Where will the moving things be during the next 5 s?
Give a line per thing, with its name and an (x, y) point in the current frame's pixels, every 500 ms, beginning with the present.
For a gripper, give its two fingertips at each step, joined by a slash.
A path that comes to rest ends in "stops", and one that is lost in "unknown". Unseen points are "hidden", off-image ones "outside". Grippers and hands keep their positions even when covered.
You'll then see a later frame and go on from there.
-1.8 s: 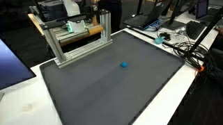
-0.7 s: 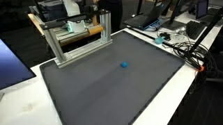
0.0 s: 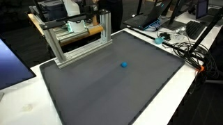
wooden roller with handle: (95, 26) (95, 26) (95, 26) (95, 26) (95, 26) (95, 26) (95, 26) (95, 26) (95, 26) (96, 25) (101, 26)
gripper: outside outside (89, 3)/(100, 1) (88, 7)/(100, 5) (88, 9)/(99, 7) (88, 11)/(99, 9) (87, 12)/(99, 10) (89, 12)/(97, 11) (91, 12)/(96, 11) (91, 11)/(97, 11) (96, 11)/(103, 10)

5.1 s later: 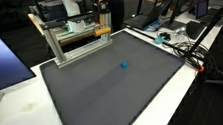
wooden roller with handle: (102, 26) (116, 31) (119, 33) (120, 38) (122, 45) (124, 51) (125, 55) (125, 58) (125, 59) stops
gripper: (98, 11)/(104, 10) (112, 14)/(118, 13) (116, 18)/(122, 17) (117, 23)/(122, 21) (119, 31)/(124, 29) (122, 37)/(127, 35) (123, 42)/(128, 40) (123, 45)/(127, 42) (123, 45)/(128, 43) (124, 46)/(128, 44) (124, 47)/(128, 44)

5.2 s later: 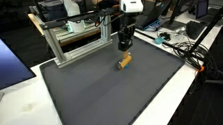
wooden roller with handle: (125, 60) (128, 62) (126, 62) (123, 61) (123, 57) (131, 49) (133, 50) (128, 55) (125, 59) (124, 61) (125, 62)
gripper: (124, 47)/(128, 44) (127, 49)/(131, 46) (122, 48)/(126, 45) (123, 49)/(127, 46) (123, 43)/(126, 40) (133, 31)/(133, 28) (136, 33)/(135, 30) (131, 43)/(128, 39) (129, 47)/(127, 43) stops

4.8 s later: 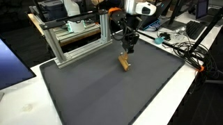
wooden roller with handle: (124, 62) (125, 61) (126, 61) (126, 61) (127, 61) (129, 61) (129, 62) (130, 62) (131, 63) stops
gripper: (129, 49)/(126, 45) (131, 49)/(127, 45) (131, 49)/(128, 45) (132, 49)/(128, 45) (133, 49)/(129, 45) (135, 48)/(131, 45) (137, 49)/(133, 46) (136, 50)/(132, 46) (135, 50)/(131, 47) (134, 51)/(131, 47) (133, 51)/(130, 47)

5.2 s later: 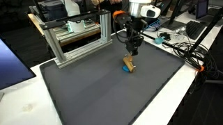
wooden roller with handle: (129, 64) (129, 64) (128, 64) (128, 65) (126, 65) (126, 65) (125, 65) (124, 66) (123, 66) (123, 65) (124, 64)
gripper: (133, 51)/(130, 47) (132, 52)/(129, 48) (131, 52)/(128, 48) (130, 53)/(127, 48) (128, 53)/(126, 49) (128, 53)/(125, 49) (127, 53)/(125, 49) (126, 53)/(124, 49) (125, 53)/(123, 49) (127, 53)/(124, 48) (129, 52)/(125, 48)

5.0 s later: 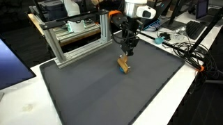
wooden roller with handle: (124, 64) (124, 63) (125, 63) (128, 62) (132, 60) (132, 58) (130, 56) (129, 56) (127, 60) (125, 63) (126, 63)
gripper: (129, 52)/(125, 48) (130, 51)/(126, 47) (131, 51)/(127, 47) (133, 50)/(128, 46) (136, 48)/(132, 45) (137, 44)/(135, 40) (131, 41)/(132, 37) (129, 41)/(132, 38) (127, 45)/(131, 42) (124, 51)/(129, 48) (127, 49)/(132, 47)

